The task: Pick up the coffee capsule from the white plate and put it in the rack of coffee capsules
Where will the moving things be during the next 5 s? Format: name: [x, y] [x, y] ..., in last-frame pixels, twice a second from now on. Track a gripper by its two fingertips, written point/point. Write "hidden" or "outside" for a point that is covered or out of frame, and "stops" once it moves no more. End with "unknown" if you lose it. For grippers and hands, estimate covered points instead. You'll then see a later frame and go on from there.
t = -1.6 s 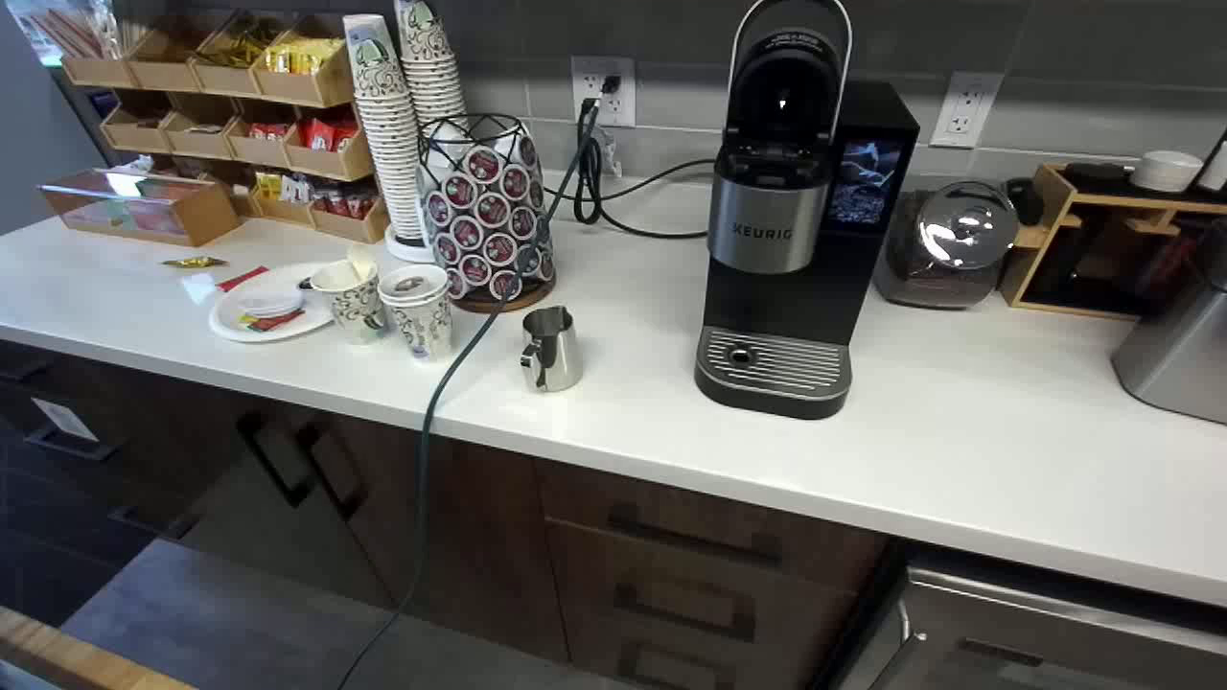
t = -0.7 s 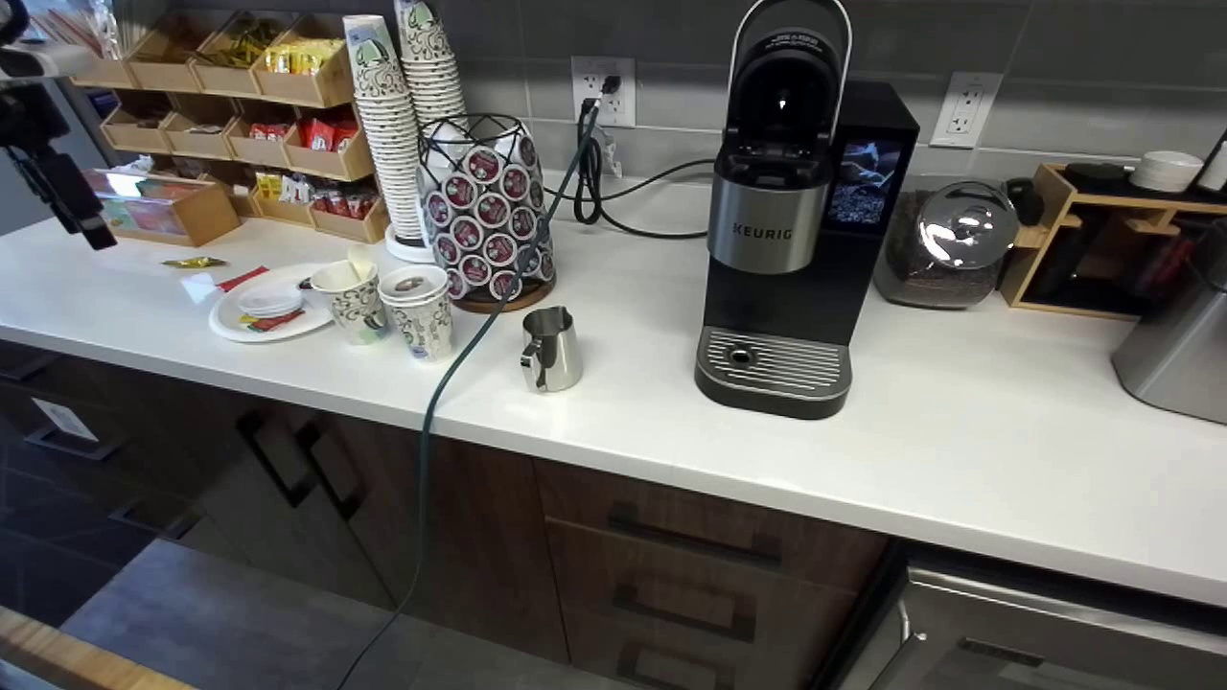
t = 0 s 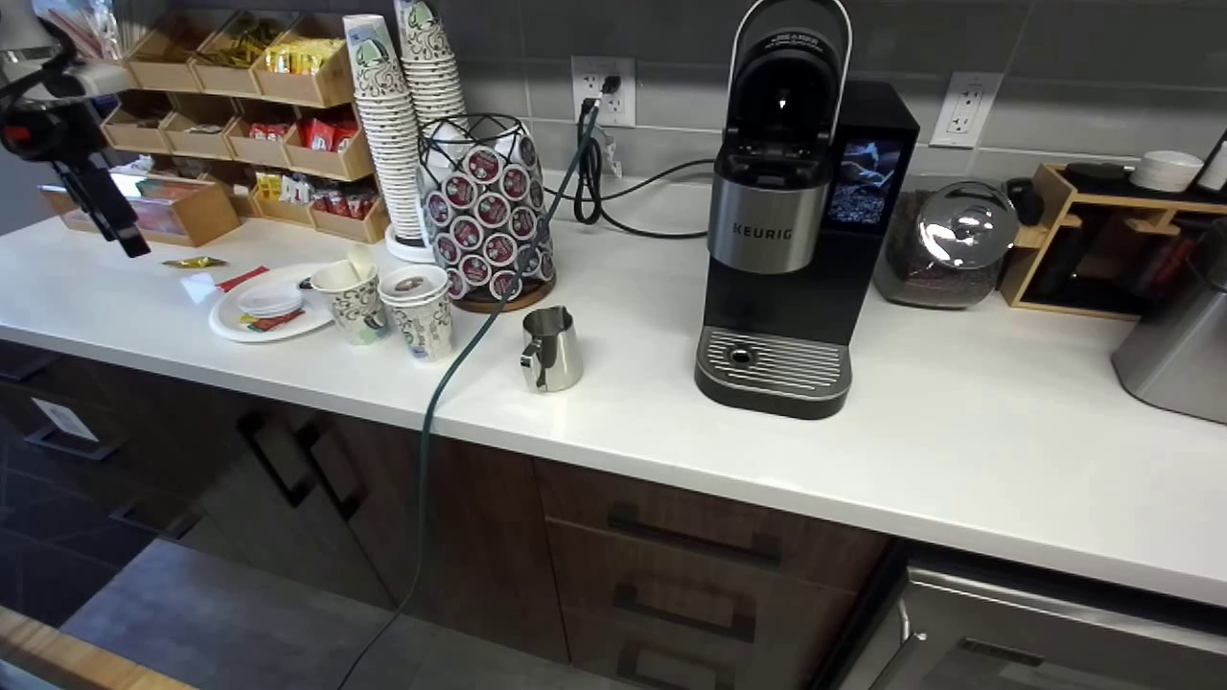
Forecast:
gripper: [142, 255]/[119, 239] [249, 276]/[221, 257] [286, 279]/[260, 261] [308, 292]/[274, 277] [318, 291]/[284, 276] [319, 289]/[283, 276] [320, 288]/[287, 277] [332, 285]/[301, 276] stops

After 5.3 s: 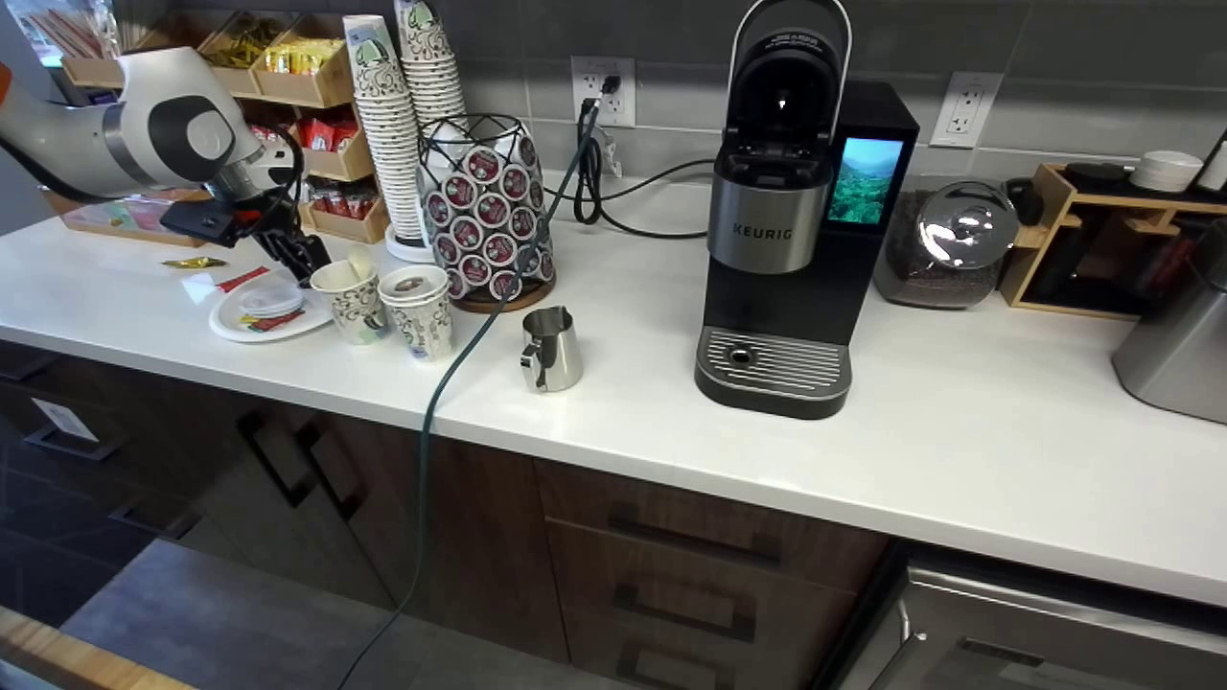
white coffee capsule: [314, 282] [305, 238] [295, 194] [321, 183] [346, 172] [356, 161] [357, 159] [352, 144] [352, 137] [359, 147] [370, 151]
gripper: [329, 287]/[310, 281] [310, 258]/[288, 249] [304, 192]/[285, 172] [333, 189]/[314, 167] [335, 179]/[312, 160] [361, 162]/[341, 143] [361, 162]/[341, 142] [360, 155]/[339, 135] [342, 140]/[320, 123] [363, 134]/[343, 120] [368, 164]/[348, 153]

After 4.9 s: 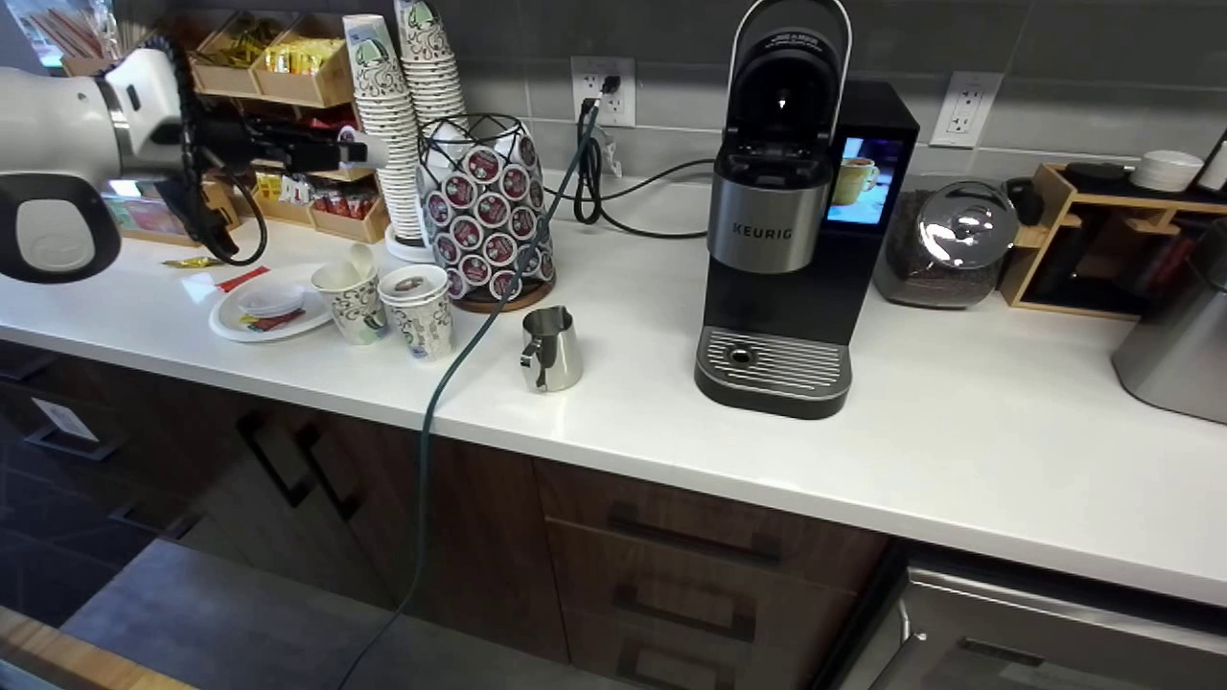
white coffee capsule: [364, 150] [385, 154] [403, 157] [413, 161] [417, 162] [418, 156] [420, 159] stops
gripper: [365, 152]/[345, 139] [387, 168]/[368, 156] [401, 160]/[383, 149] [415, 163]/[398, 153] [417, 165]/[400, 155] [417, 156]/[400, 146] [418, 160]/[400, 150] [422, 161]/[404, 151] [427, 162]/[410, 153] stops

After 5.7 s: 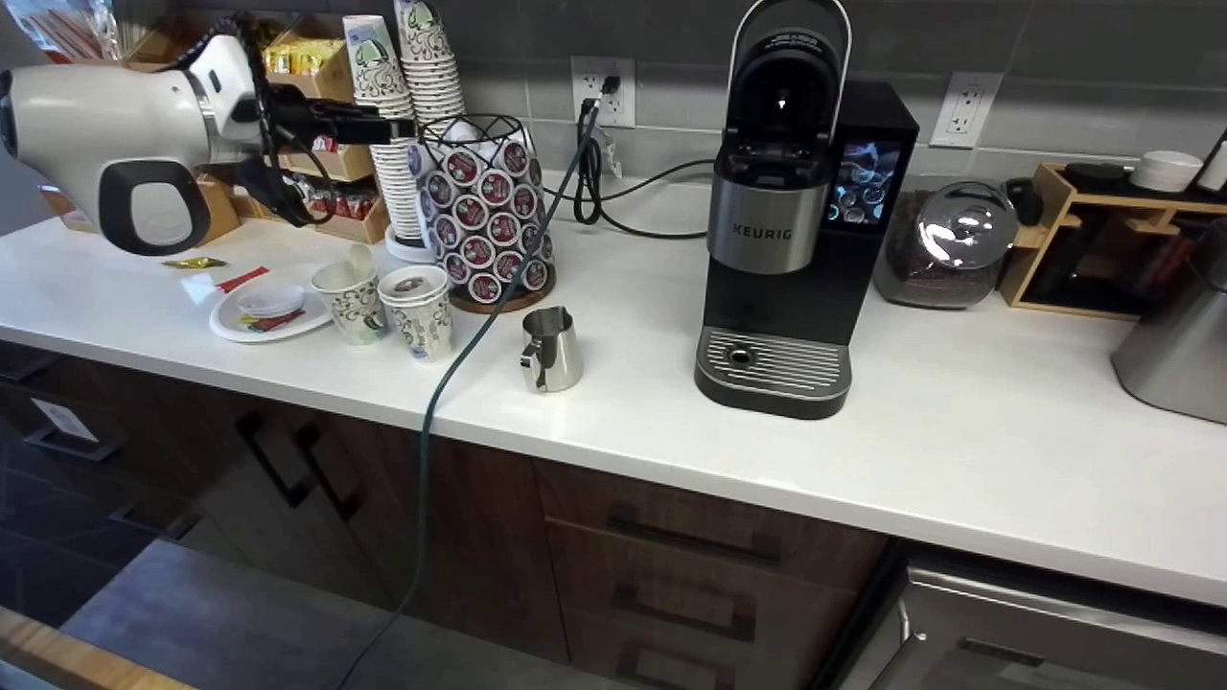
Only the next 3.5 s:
gripper: [413, 127]/[380, 116] [396, 166]/[363, 159] [406, 161]/[374, 155] [407, 178]/[368, 165] [420, 175]/[383, 161] [443, 172]/[409, 159] [456, 171]/[423, 159] [448, 176]/[414, 162]

